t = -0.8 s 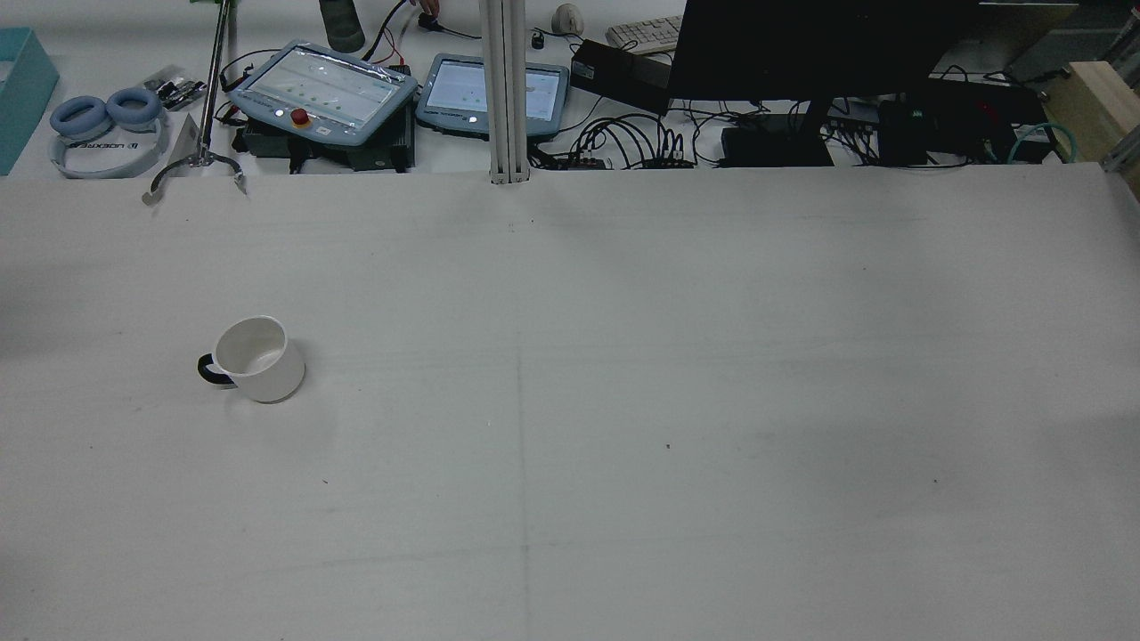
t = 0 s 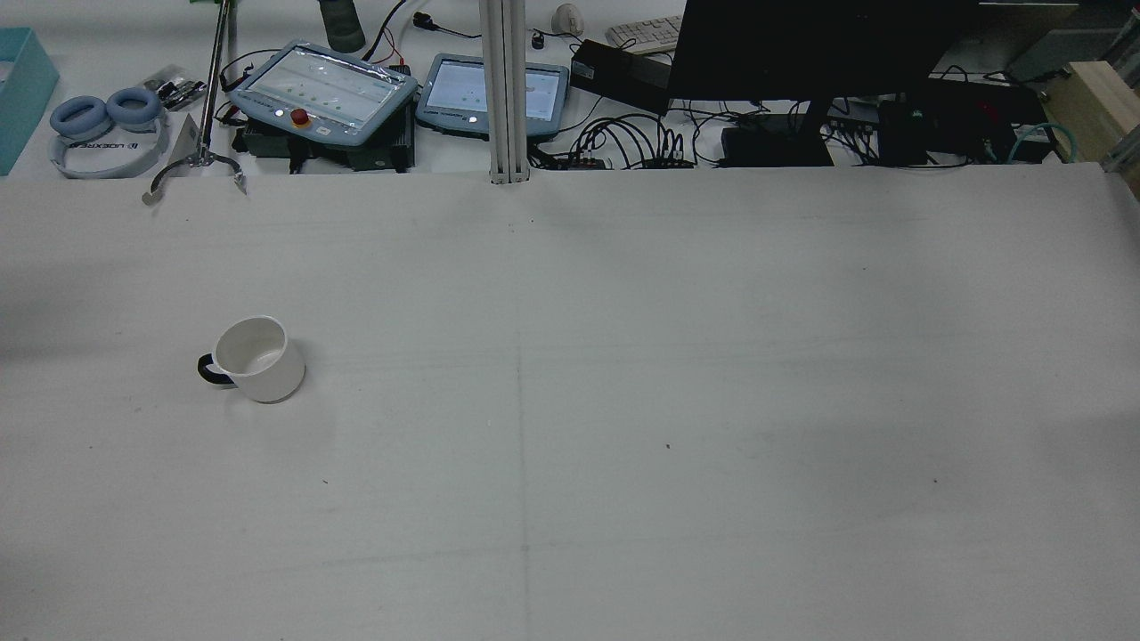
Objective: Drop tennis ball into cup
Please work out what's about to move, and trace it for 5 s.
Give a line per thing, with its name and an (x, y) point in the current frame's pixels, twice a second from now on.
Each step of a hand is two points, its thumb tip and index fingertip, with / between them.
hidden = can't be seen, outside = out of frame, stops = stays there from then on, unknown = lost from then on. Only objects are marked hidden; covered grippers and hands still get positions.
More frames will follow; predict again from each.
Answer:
yellow tennis ball: hidden (20, 194) (153, 271) (187, 288) (213, 301) (238, 337) (257, 362) stops
black and white robot hand: outside (48, 210)/(98, 135) (180, 290)/(230, 219) (216, 304)/(259, 232) (244, 312)/(281, 239) (258, 322)/(295, 249) (254, 315)/(293, 241) (161, 192)/(174, 141) (52, 48)/(28, 27) outside outside

